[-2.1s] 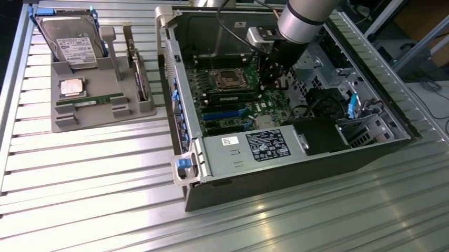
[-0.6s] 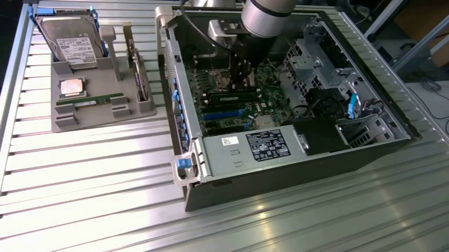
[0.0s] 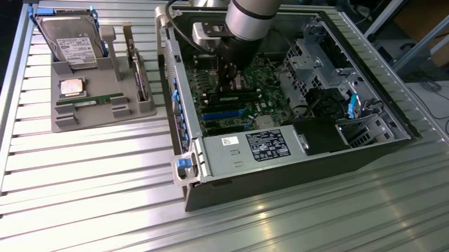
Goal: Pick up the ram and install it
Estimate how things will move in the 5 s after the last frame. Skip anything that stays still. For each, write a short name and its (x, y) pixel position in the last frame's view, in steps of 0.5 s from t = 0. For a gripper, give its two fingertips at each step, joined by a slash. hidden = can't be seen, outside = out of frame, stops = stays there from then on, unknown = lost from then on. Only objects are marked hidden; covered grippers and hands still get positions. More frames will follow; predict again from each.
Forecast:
black robot gripper: (218, 92)/(217, 90) (217, 94)/(216, 92) (216, 96)/(215, 93) (216, 97)/(215, 94) (221, 93)/(220, 90) (236, 92)/(236, 89) (250, 91)/(249, 88) (257, 90)/(256, 87) (264, 87)/(263, 85) (271, 82)/(270, 79) (273, 79)/(272, 76)

